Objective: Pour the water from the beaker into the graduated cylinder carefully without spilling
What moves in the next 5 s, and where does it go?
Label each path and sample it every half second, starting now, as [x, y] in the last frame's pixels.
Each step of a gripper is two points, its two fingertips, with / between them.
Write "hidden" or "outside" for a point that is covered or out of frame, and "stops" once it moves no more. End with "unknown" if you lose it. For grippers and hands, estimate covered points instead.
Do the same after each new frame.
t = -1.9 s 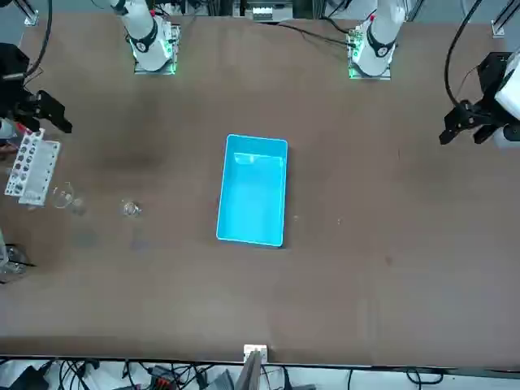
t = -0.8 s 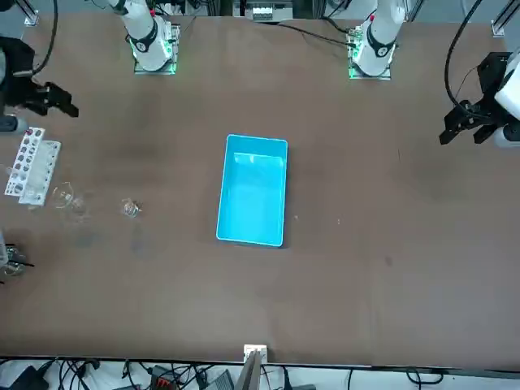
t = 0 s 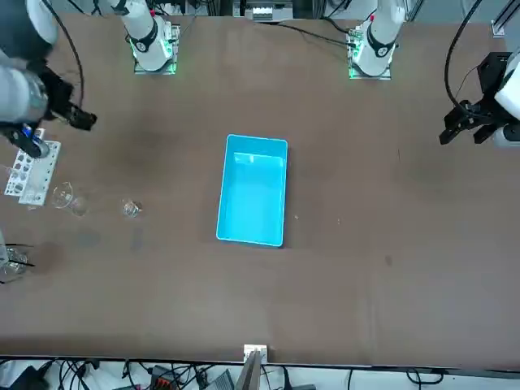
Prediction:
small glass beaker: [131, 209] [131, 209] [131, 209] [131, 209] [131, 209] [131, 209] [131, 209] [131, 209] [131, 209] [130, 208] [118, 207]
left gripper: [93, 124]/[71, 119] [119, 171]/[122, 147] [135, 195]/[134, 170] [140, 209]/[138, 183] [135, 213]/[134, 185] [134, 215]/[134, 188] [132, 217]/[132, 190] [128, 219]/[128, 193] [124, 221]/[125, 195] [123, 219]/[123, 198] [111, 217]/[112, 197]

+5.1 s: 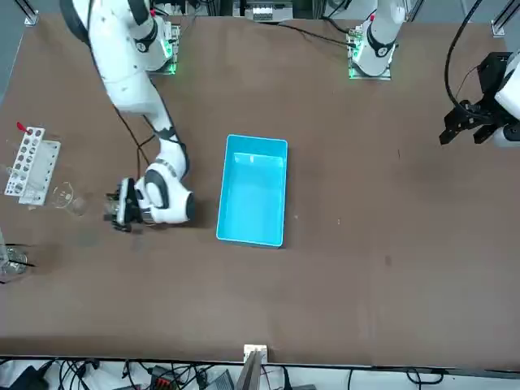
small glass beaker: [113, 206] [75, 203] hidden hidden [68, 196] [71, 193] [70, 190] stops
left gripper: [105, 217]/[107, 197] [69, 214]/[71, 193] [55, 209]/[58, 189] [61, 207]/[65, 188] [67, 206]/[71, 186] [67, 202]/[70, 183] [65, 200]/[68, 180] stops

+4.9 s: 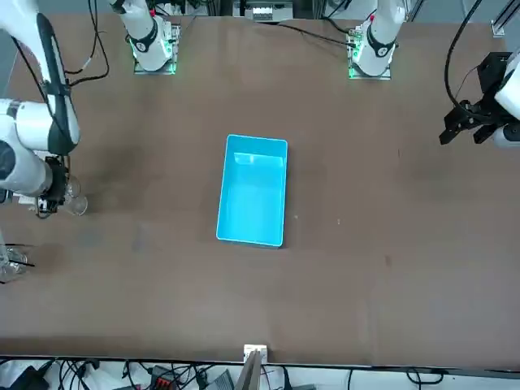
small glass beaker: [70, 188] hidden [102, 193] [113, 198] [123, 206] [121, 209] [119, 212] stops
left gripper: [65, 199]/[68, 178] [71, 197]/[75, 176] [91, 200]/[93, 180] [110, 209]/[112, 188] [116, 218]/[119, 196] [114, 220]/[117, 199] [111, 223]/[115, 202] [114, 224]/[119, 200] [119, 223]/[125, 197] [126, 221]/[131, 195] [132, 218]/[135, 191]

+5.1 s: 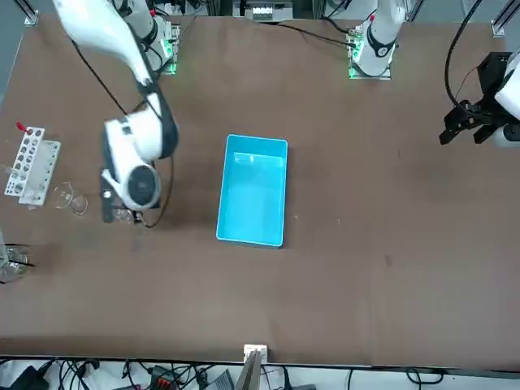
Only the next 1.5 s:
left gripper: [133, 218]/[136, 190] [128, 210]/[133, 179] [114, 177]/[103, 150] [102, 144]/[78, 136]

